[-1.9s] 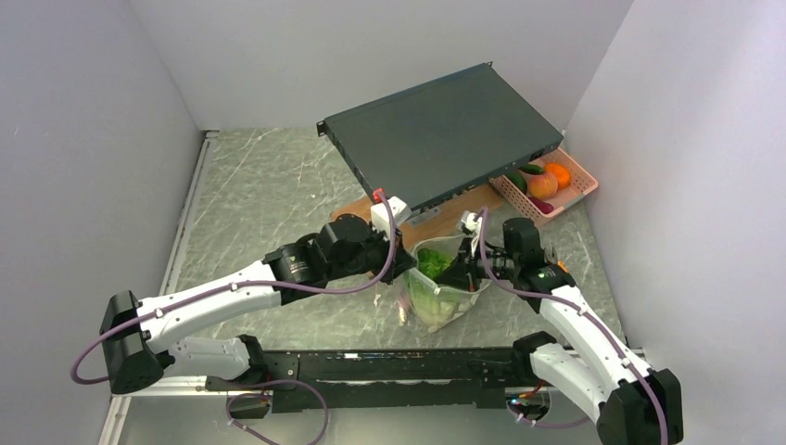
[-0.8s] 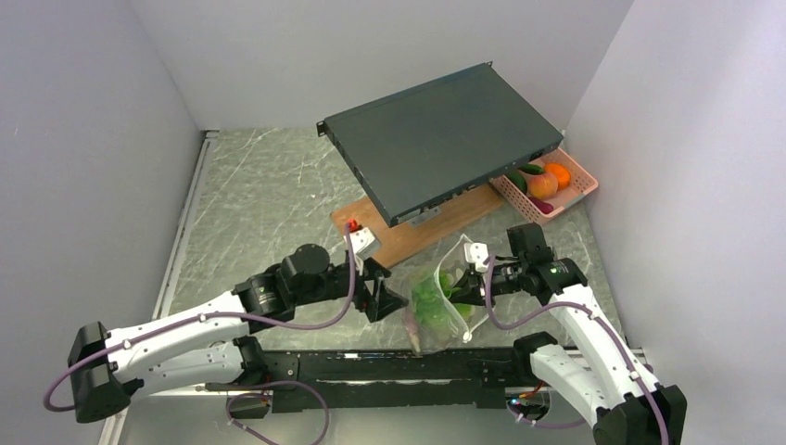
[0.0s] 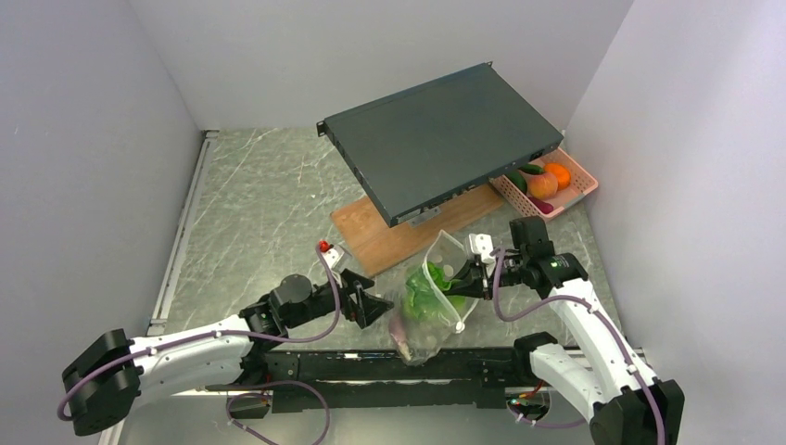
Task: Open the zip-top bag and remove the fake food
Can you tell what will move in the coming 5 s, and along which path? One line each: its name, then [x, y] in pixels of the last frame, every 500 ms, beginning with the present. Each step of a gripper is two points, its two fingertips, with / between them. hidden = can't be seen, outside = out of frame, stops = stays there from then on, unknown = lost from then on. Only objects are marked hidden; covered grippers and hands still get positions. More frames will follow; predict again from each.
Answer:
clear zip-top bag: [434, 296] [437, 282] [437, 281] [435, 281] [430, 282] [429, 283] [431, 286] [429, 284] stops
green lettuce head: [431, 294] [437, 276] [437, 276] [440, 275] [444, 272] [443, 265] [444, 253] [447, 245] [454, 232] [478, 207] [499, 195]
slim purple eggplant: [399, 333] [403, 319] [401, 315] [398, 312] stops
robot's left gripper: [374, 283]/[392, 303] [380, 280]/[398, 301] [393, 280]/[406, 301] [406, 288]/[406, 288] [391, 282]/[391, 282] stops
robot's right gripper: [443, 290]/[443, 288] [444, 274]/[444, 272] [444, 273]/[444, 272] [445, 274]/[445, 272] [453, 272]/[453, 271] [455, 265]/[455, 264] [458, 250]/[458, 249] [462, 243]/[462, 241] [469, 232]/[469, 231] [492, 202]/[492, 200] [512, 193]/[513, 192]

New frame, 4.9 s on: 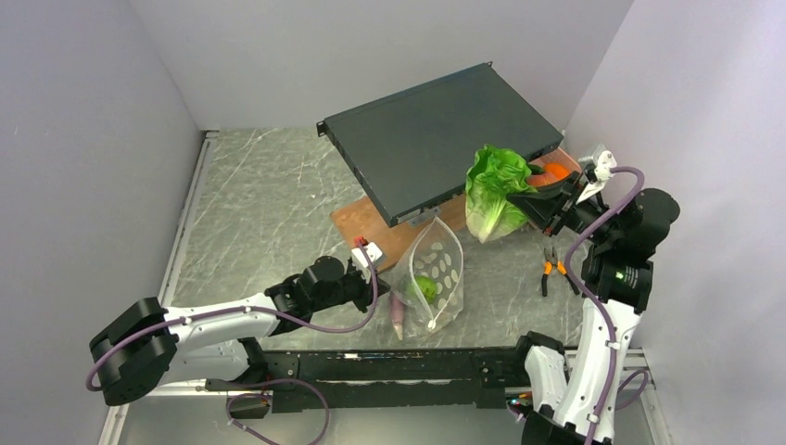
green lettuce head: [497, 193] [509, 208] [522, 215] [533, 200] [535, 177] [533, 157] [532, 142] [525, 148] stops
robot's right gripper: [510, 192]/[511, 191] [519, 204]/[520, 204] [535, 217]/[536, 217] [549, 202]/[550, 202] [551, 168]/[552, 169] [546, 143]/[547, 144] [543, 139]/[543, 140] [531, 136]/[541, 146] [528, 134]/[544, 148] [539, 152]/[556, 166] [530, 175]/[550, 186]

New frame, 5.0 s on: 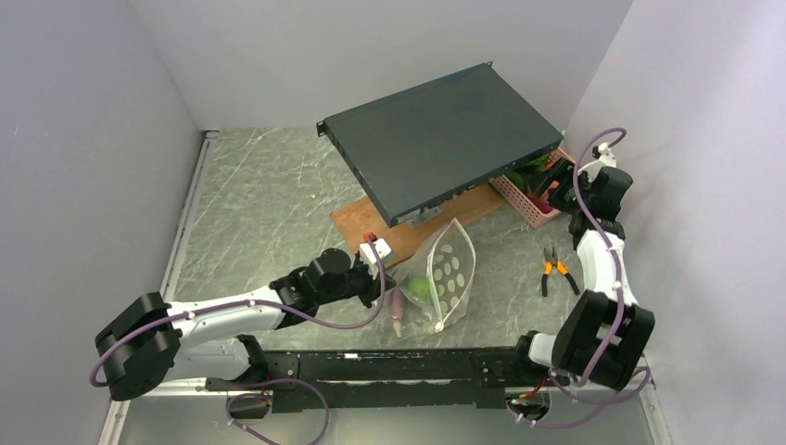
round green fruit: [422, 289] [423, 289] [424, 289] [424, 290] [424, 289] [424, 290] [428, 292] [432, 292] [434, 289] [435, 282] [442, 280]
robot's right gripper: [529, 178]/[549, 189] [505, 214]/[525, 212] [476, 243]/[487, 222] [457, 267]/[459, 242] [449, 292]/[444, 268] [438, 304]/[427, 278] [435, 306]/[422, 278] [437, 309]/[425, 281] [437, 301]/[429, 280] [432, 292]/[425, 268] [436, 293]/[431, 268]

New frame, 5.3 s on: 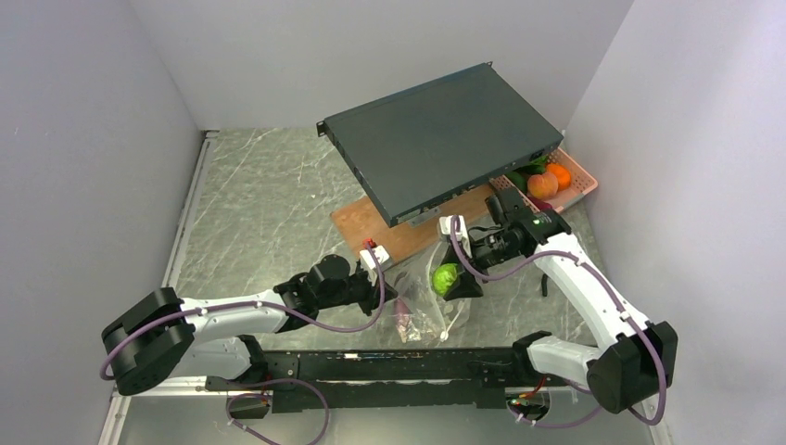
round green fruit: [447, 279] [462, 268] [481, 249] [489, 241] [495, 237] [502, 233] [512, 225] [525, 197] [530, 181] [527, 167] [523, 163]
robot's right gripper: [444, 295]/[440, 271] [456, 283]/[455, 260] [471, 258]/[475, 242] [480, 243]/[485, 233] [484, 237]/[491, 234] [494, 225]/[503, 230] [503, 215]/[513, 227] [516, 185]/[526, 199] [521, 172]/[530, 186] [519, 158]/[531, 171] [514, 156]/[528, 167]

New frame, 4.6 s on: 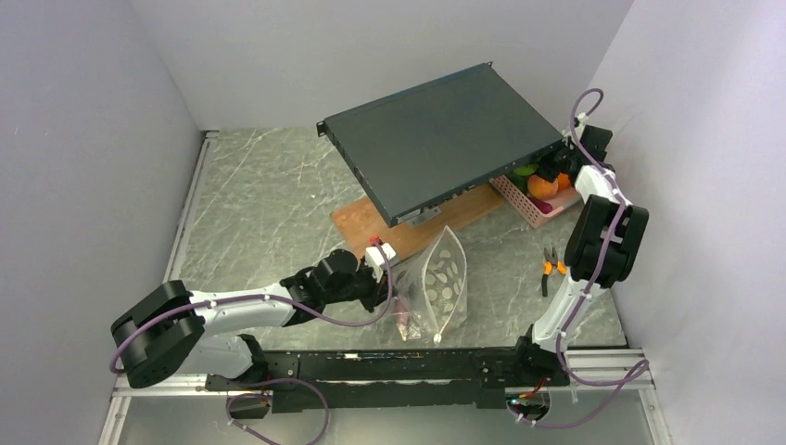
robot's right gripper: [515, 155]/[527, 167] [511, 156]/[526, 166] [509, 158]/[524, 168] [507, 157]/[526, 169] [508, 156]/[528, 169] [522, 155]/[542, 168] [533, 154]/[556, 167] [537, 147]/[561, 160] [539, 173]/[563, 188] [539, 196]/[561, 212] [521, 213]/[543, 218]

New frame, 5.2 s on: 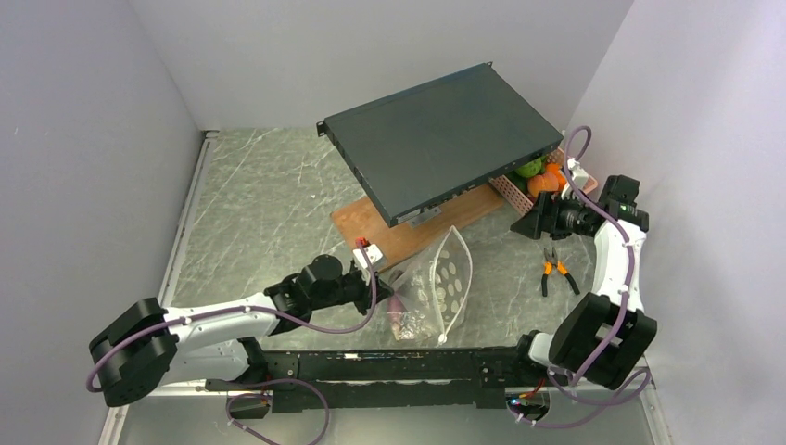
robot's left gripper: [394, 292]/[394, 292] [393, 295]/[393, 295] [396, 295]/[396, 295] [397, 294]/[397, 294] [397, 296]/[397, 296] [398, 296]/[398, 296] [399, 299]/[399, 299] [401, 299]/[401, 299] [401, 298]/[401, 298] [381, 285]/[394, 296] [365, 298]/[373, 299]
robot's right gripper: [512, 226]/[532, 225] [496, 247]/[509, 225] [471, 266]/[478, 231] [470, 269]/[474, 232] [465, 276]/[466, 237] [460, 281]/[460, 242] [449, 283]/[447, 250] [450, 278]/[450, 258] [442, 285]/[443, 275] [434, 296]/[433, 284] [434, 309]/[428, 293]

